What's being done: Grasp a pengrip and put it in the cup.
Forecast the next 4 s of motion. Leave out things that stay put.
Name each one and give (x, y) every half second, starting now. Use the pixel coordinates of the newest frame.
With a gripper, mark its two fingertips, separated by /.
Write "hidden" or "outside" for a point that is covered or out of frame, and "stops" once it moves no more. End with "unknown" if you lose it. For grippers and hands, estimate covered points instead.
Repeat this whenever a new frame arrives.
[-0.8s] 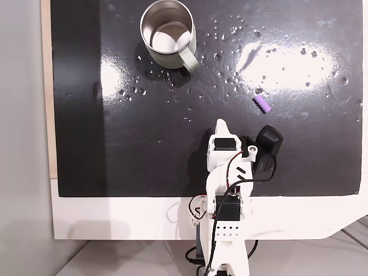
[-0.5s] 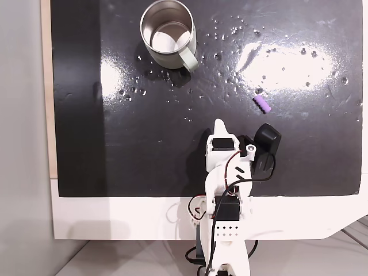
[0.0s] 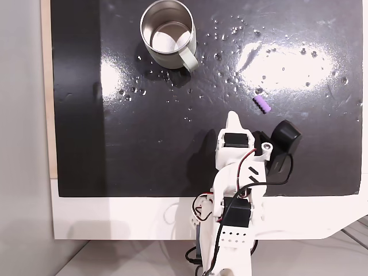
purple pen grip: (262, 103) hidden hidden hidden hidden (257, 104) (258, 87) hidden hidden
gripper: (234, 119)/(234, 119) (257, 107)/(257, 107) (258, 113)/(263, 106) (256, 115)/(267, 100) (254, 117)/(259, 110) (257, 115)/(257, 115) (248, 87)/(248, 87) (200, 53)/(200, 53) (173, 36)/(173, 35)

